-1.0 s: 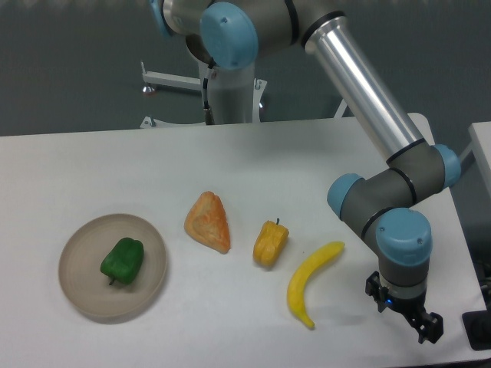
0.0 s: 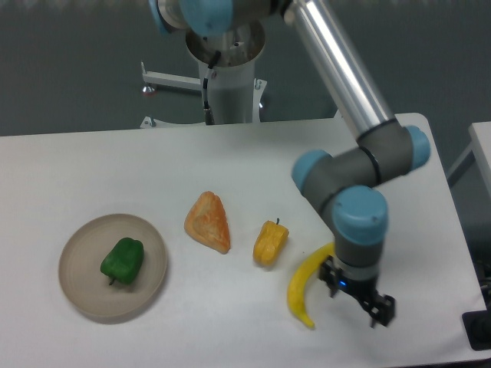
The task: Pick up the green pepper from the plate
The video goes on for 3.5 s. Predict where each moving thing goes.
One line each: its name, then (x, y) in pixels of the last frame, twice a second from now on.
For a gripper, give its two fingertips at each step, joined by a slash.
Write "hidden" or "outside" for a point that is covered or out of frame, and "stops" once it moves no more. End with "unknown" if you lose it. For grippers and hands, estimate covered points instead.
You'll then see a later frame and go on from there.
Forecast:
green pepper: (123, 261) (123, 261) (123, 261) (123, 261) (123, 261) (132, 260) (154, 259) (176, 258)
gripper: (376, 325)/(337, 296) (286, 283)/(245, 264) (204, 251)/(162, 239) (157, 249)/(115, 237) (147, 255)/(107, 242) (141, 257)/(111, 247) (133, 256)/(117, 250) (187, 250)/(170, 244)

